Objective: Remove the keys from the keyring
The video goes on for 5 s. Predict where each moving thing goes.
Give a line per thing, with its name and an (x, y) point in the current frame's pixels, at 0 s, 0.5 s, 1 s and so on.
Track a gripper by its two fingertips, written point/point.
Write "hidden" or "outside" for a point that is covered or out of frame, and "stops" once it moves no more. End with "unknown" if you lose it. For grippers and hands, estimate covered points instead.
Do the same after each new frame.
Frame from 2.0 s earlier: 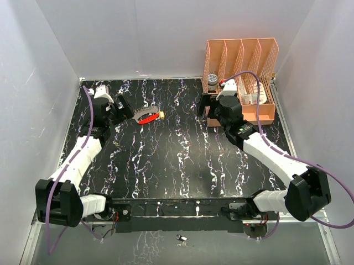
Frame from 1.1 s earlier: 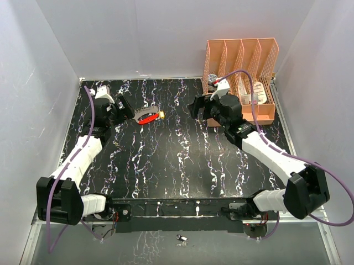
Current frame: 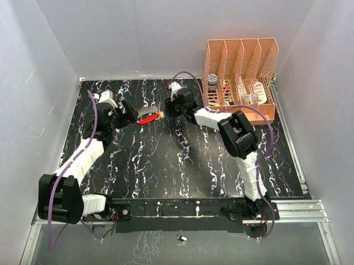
grey metal keyring with red handle: (147, 115) (147, 115) (147, 115) (147, 115) (148, 114) (155, 118) (163, 124) (170, 130) (170, 128) (167, 126) (166, 128)
key with yellow tag: (161, 114) (161, 114) (161, 114) (161, 113) (161, 112) (165, 112) (168, 114) (169, 119) (169, 120) (167, 117) (166, 118)
robot's left gripper: (122, 118)/(137, 113) (121, 118)/(136, 112) (120, 119)/(135, 113) (119, 119)/(135, 113) (120, 119)/(134, 113) (124, 119)/(139, 113) (132, 114)/(143, 112) (141, 108)/(149, 108) (153, 115)/(156, 118) (158, 121)/(162, 126) (157, 116)/(160, 119)
robot's right gripper: (166, 112)/(171, 109) (162, 109)/(168, 106) (160, 108)/(166, 106) (158, 109)/(161, 107) (160, 110)/(160, 109) (167, 112)/(167, 112) (165, 110)/(166, 110) (165, 112)/(165, 112) (166, 112)/(166, 112) (164, 110)/(164, 110) (162, 112)/(162, 111)

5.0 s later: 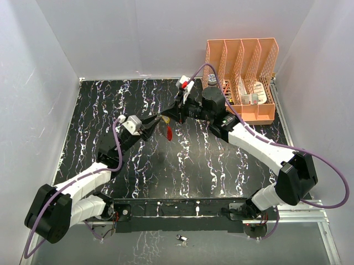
grey metal keyring with red handle: (166, 129) (169, 129) (168, 130) (166, 128) (164, 128) (160, 128) (160, 127) (160, 130) (162, 132) (159, 129) (160, 128)
robot's right gripper: (162, 112)/(162, 111) (162, 111)/(162, 111) (161, 112)/(161, 111) (160, 113)/(160, 112) (160, 112)/(161, 111) (162, 113)/(165, 108) (166, 117)/(168, 115) (166, 117)/(169, 114) (162, 125)/(165, 121) (159, 128)/(162, 123) (160, 123)/(163, 120)

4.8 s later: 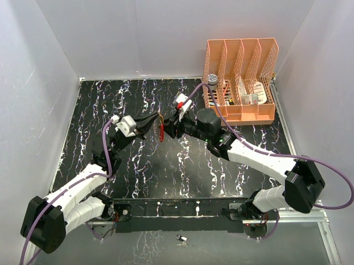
robot's right gripper: (159, 125)/(162, 121) (161, 122)/(164, 118) (161, 123)/(165, 119) (162, 124)/(165, 119) (163, 123)/(166, 119) (161, 119)/(164, 116) (157, 120)/(161, 116) (159, 118)/(159, 117) (163, 114)/(164, 113) stops

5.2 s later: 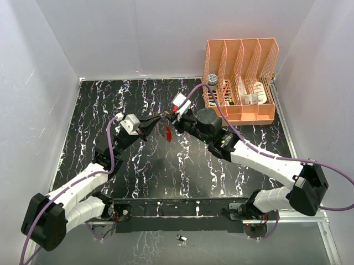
grey metal keyring with red handle: (165, 130) (165, 129) (165, 125) (169, 124) (163, 121) (165, 121) (166, 120) (166, 121) (167, 122) (167, 120) (166, 118)
key with yellow tag: (166, 113) (166, 111) (165, 109) (165, 107) (165, 106) (164, 104) stops
robot's left gripper: (160, 115)/(160, 116) (160, 113)/(161, 114) (160, 111)/(161, 112) (158, 112)/(162, 117) (155, 113)/(156, 114) (159, 113)/(160, 114) (159, 110)/(161, 113) (160, 109)/(163, 112) (159, 106)/(161, 109) (160, 106)/(160, 107) (160, 104)/(160, 104)
robot's right gripper: (166, 114)/(167, 113) (167, 112)/(167, 112) (165, 110)/(165, 109) (163, 107)/(164, 106) (163, 106)/(164, 105) (163, 105)/(163, 105) stops

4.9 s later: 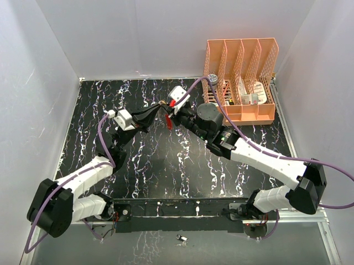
grey metal keyring with red handle: (167, 118) (161, 118) hidden hidden hidden (155, 121) (158, 120) (160, 116) (163, 119) (165, 120) (168, 120)
robot's left gripper: (160, 104)/(160, 105) (158, 101)/(158, 101) (157, 101)/(158, 102) (157, 102)/(158, 102) (153, 104)/(154, 105) (149, 110)/(151, 112) (135, 101)/(139, 103) (142, 85)/(145, 87) (151, 93)/(155, 97) (155, 99)/(158, 102) (158, 98)/(161, 102)
robot's right gripper: (161, 104)/(162, 103) (161, 103)/(161, 102) (160, 105)/(161, 104) (154, 106)/(155, 105) (152, 107)/(152, 106) (156, 103)/(157, 102) (162, 98)/(163, 97) stops

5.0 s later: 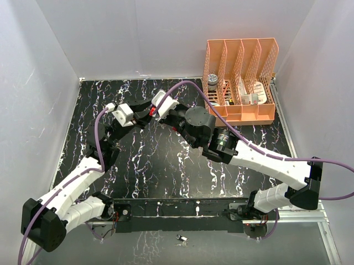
grey metal keyring with red handle: (169, 120) (165, 118) (163, 120) (166, 119) (167, 118) (169, 119) (169, 119) (166, 109) (165, 105) (163, 103) (162, 106)
robot's left gripper: (158, 98)/(161, 102) (156, 98)/(159, 102) (158, 100)/(161, 104) (161, 99)/(164, 103) (165, 98)/(167, 102) (168, 97)/(169, 99) (169, 96)/(169, 97) (164, 90)/(164, 91) (162, 88)/(163, 89) (161, 86)/(161, 87) (159, 85)/(160, 86)

